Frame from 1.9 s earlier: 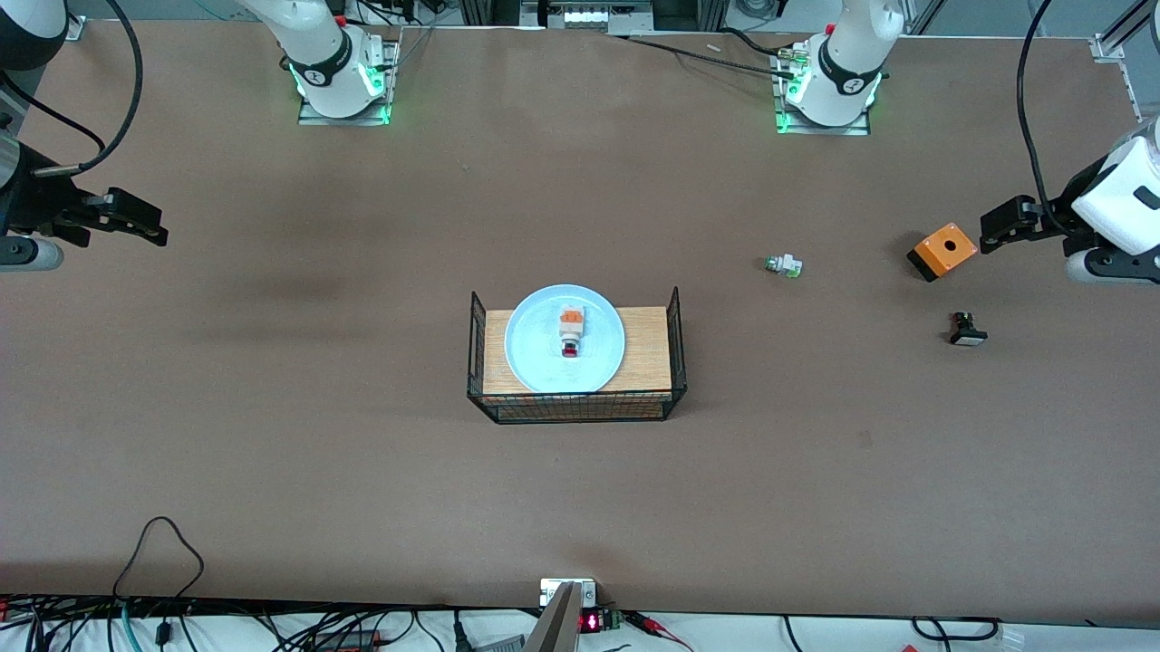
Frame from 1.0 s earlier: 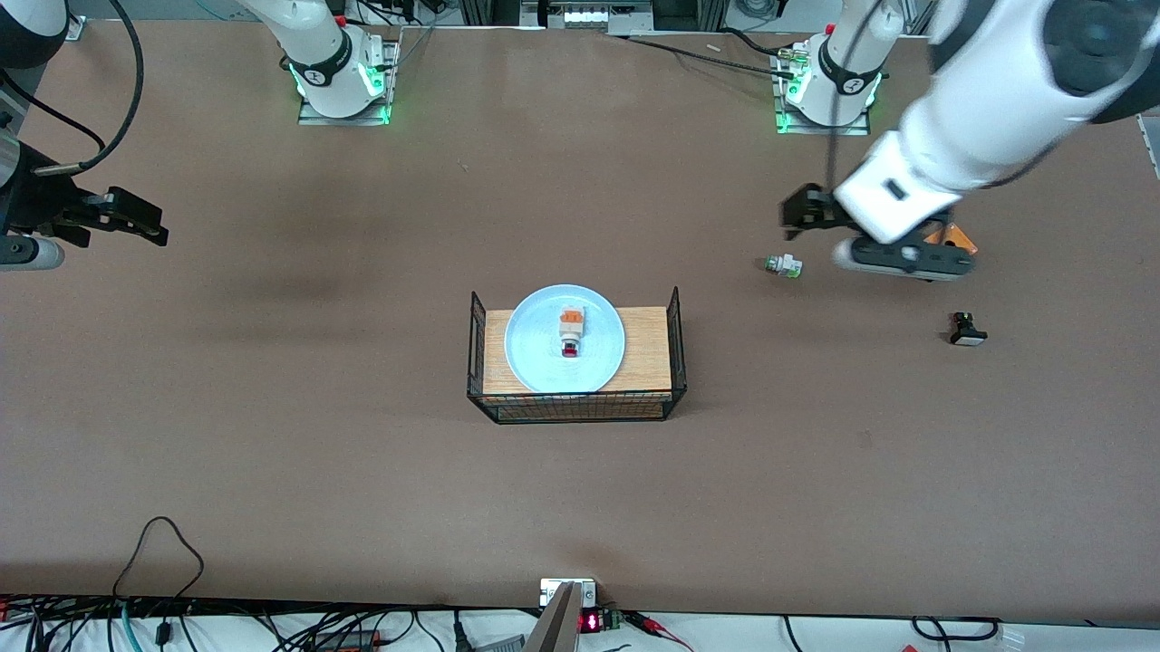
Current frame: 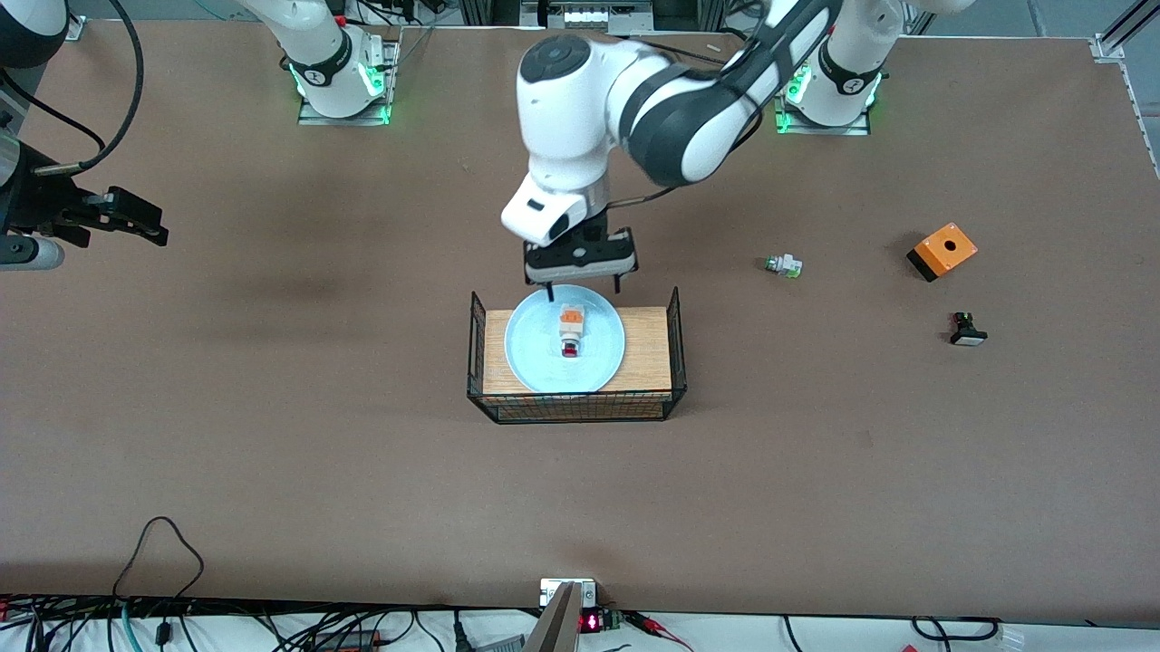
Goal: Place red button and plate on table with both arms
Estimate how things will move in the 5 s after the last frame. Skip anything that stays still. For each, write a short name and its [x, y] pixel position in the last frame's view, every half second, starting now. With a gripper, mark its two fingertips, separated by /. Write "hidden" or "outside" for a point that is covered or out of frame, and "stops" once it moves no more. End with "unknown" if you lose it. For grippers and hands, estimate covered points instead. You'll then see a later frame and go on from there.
red push button with white and orange body: [571, 331] [571, 331] [571, 331] [571, 332] [577, 331] [697, 310] [776, 295] hidden [863, 357] [850, 353] [850, 353]
robot's left gripper: [553, 297]/[613, 290] [536, 325]/[593, 319] [540, 327]/[594, 321] [551, 329]/[586, 325] [555, 327]/[580, 325] [644, 290]/[674, 288] [813, 304]/[844, 307] [870, 351]/[896, 359] [848, 349]/[870, 356] [835, 350]/[864, 360] [858, 329]/[909, 346]
robot's right gripper: [90, 240]/[162, 239] [91, 241]/[163, 240] [95, 244]/[166, 242] [99, 246]/[170, 245] [100, 247]/[170, 245] [100, 247]/[171, 245] [106, 246]/[176, 247] [279, 222]/[334, 251] [417, 241]/[461, 276] [488, 258]/[523, 298] [506, 277]/[536, 317]

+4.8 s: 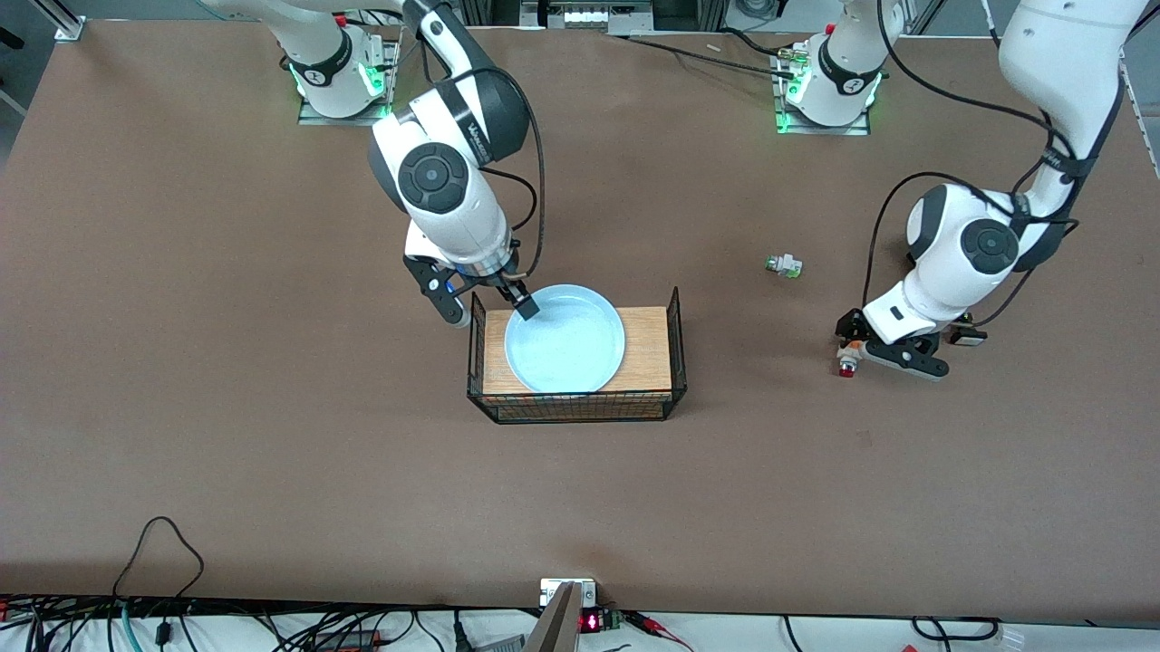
light blue plate: [564, 339] [564, 339] [567, 342] [567, 331] [538, 279] [417, 294] [306, 303] [304, 306] [307, 308] [313, 308] [319, 308]
robot's left gripper: [844, 345]/[891, 360] [870, 301]/[927, 318] [942, 256]/[1013, 270] [956, 253]/[1027, 261] [945, 242]/[1016, 250] [949, 231]/[1021, 238] stops
robot's right gripper: [494, 267]/[525, 308] [518, 285]/[541, 317] [531, 303]/[532, 304] [533, 294]/[534, 295] [511, 211]/[512, 212] [354, 256]/[355, 257] [234, 277]/[235, 278] [241, 300]/[242, 300] [252, 302]/[253, 303] [259, 303]/[260, 302] [238, 304]/[268, 304]

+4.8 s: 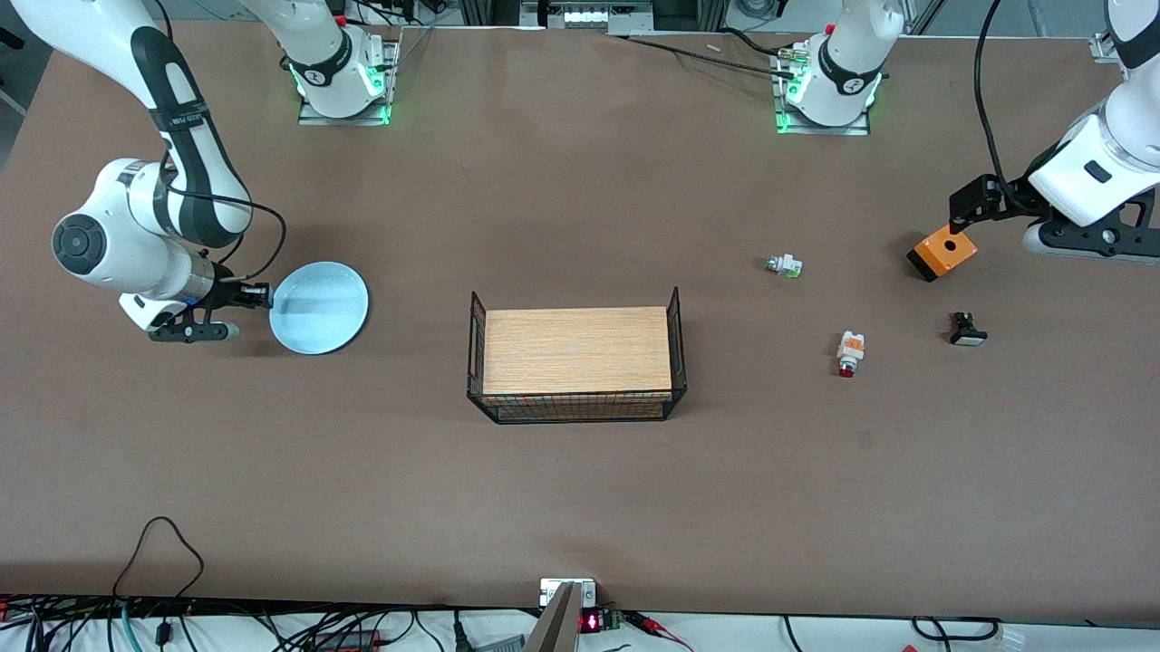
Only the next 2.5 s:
robot's right gripper: [252, 304]/[268, 303] [223, 304]/[274, 307] [178, 296]/[239, 301] [103, 266]/[171, 274] [96, 265]/[164, 270] [87, 238]/[156, 239]

